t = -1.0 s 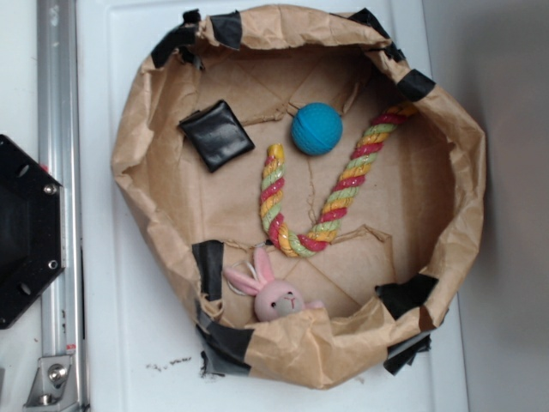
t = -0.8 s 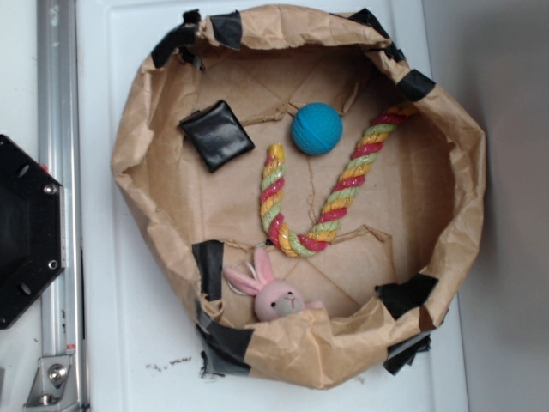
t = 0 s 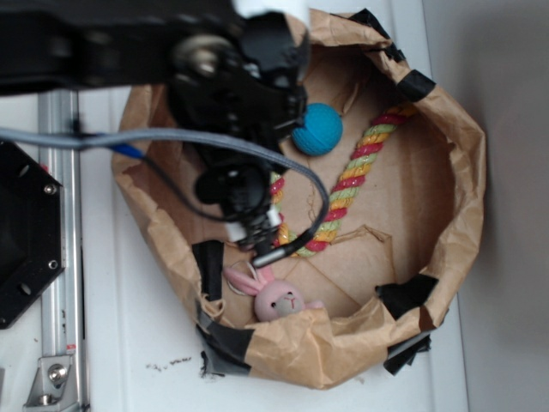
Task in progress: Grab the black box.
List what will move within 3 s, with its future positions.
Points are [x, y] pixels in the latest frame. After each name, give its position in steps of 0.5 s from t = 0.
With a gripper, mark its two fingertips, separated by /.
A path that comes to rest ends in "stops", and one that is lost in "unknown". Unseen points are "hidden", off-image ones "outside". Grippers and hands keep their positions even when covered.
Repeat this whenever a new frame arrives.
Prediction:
black box: [217, 135] hidden [217, 135] [223, 133] [228, 130] [227, 126] [233, 117]
robot's right gripper: [215, 119]/[254, 196] [165, 129]/[204, 196] [180, 80]/[204, 149] [208, 97]/[227, 161] [227, 105]/[252, 163] [233, 111]/[249, 148] [258, 86]/[265, 136]

